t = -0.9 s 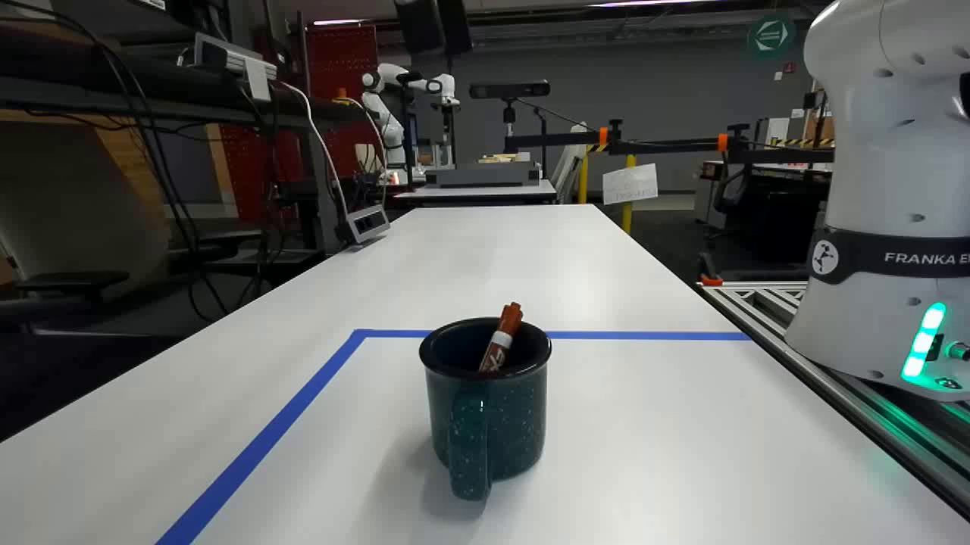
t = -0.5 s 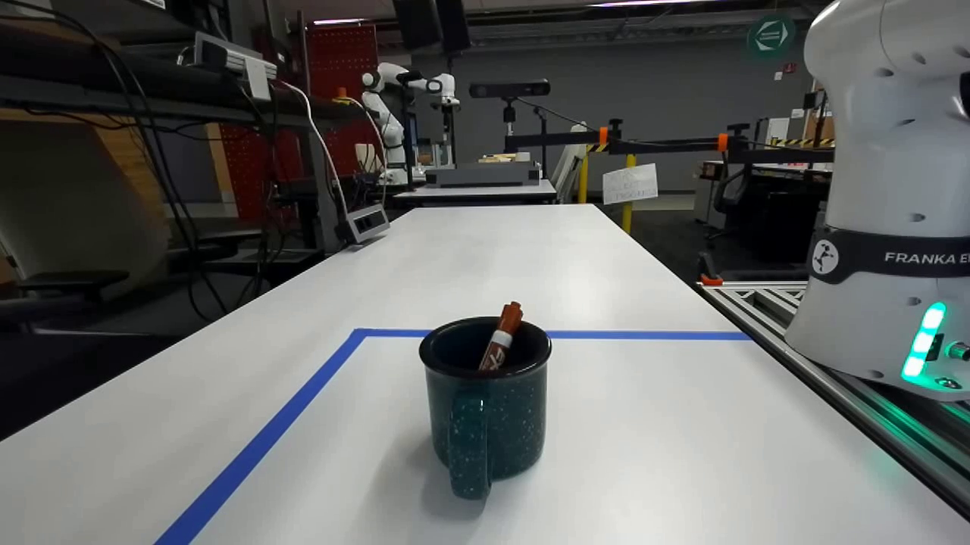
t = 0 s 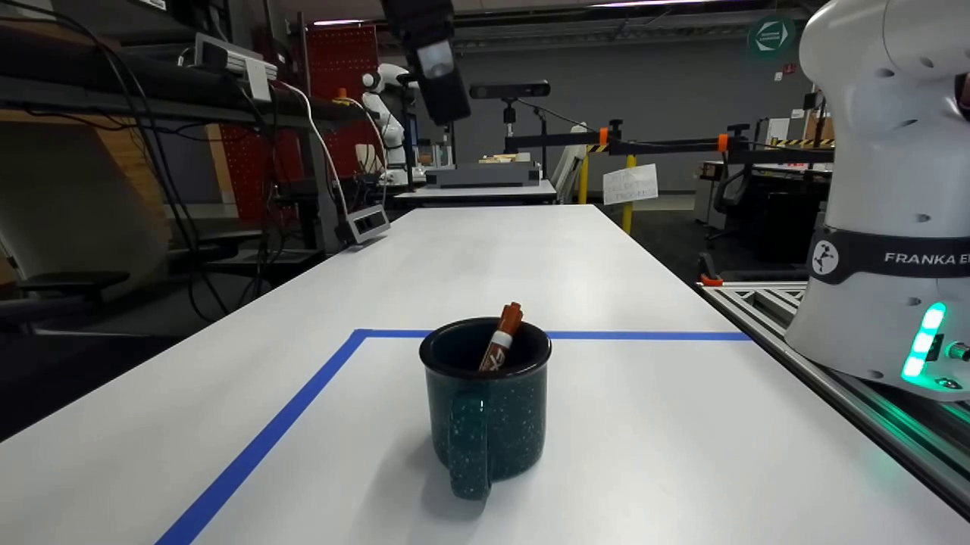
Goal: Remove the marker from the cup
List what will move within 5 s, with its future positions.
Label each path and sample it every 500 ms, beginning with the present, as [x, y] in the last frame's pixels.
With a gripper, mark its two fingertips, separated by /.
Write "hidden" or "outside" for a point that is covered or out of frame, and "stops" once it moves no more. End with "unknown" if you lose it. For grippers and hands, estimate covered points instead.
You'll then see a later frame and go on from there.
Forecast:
brown dry-erase marker: [491, 363] [491, 363] [491, 363] [491, 363] [491, 363] [491, 363] [490, 365] [490, 366] [500, 335] [495, 278] [462, 255]
gripper: [441, 117]/[452, 125] [434, 210]/[479, 232] [440, 243]/[507, 261] [445, 247]/[514, 266] [448, 276]/[518, 299] [461, 312]/[525, 335] [490, 338]/[510, 345] [490, 338]/[505, 344] [489, 323]/[505, 328] [512, 234]/[527, 234] [472, 230]/[480, 234]

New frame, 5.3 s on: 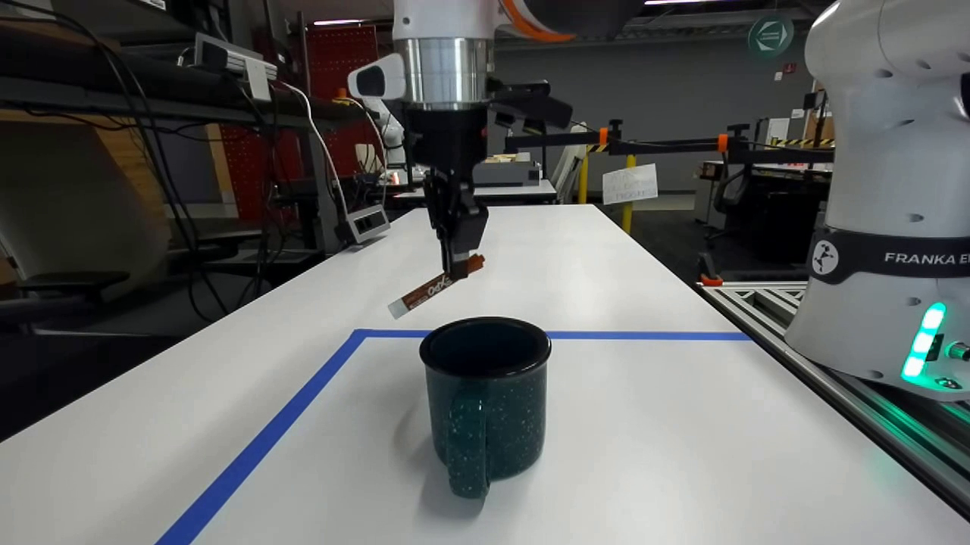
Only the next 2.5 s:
brown dry-erase marker: [436, 286] [434, 347] [438, 366] stops
gripper: [452, 269]/[458, 276] [451, 334]/[456, 343] [460, 337]/[471, 353] [478, 231]/[510, 246] [510, 224]/[520, 235] [477, 222]/[454, 251]

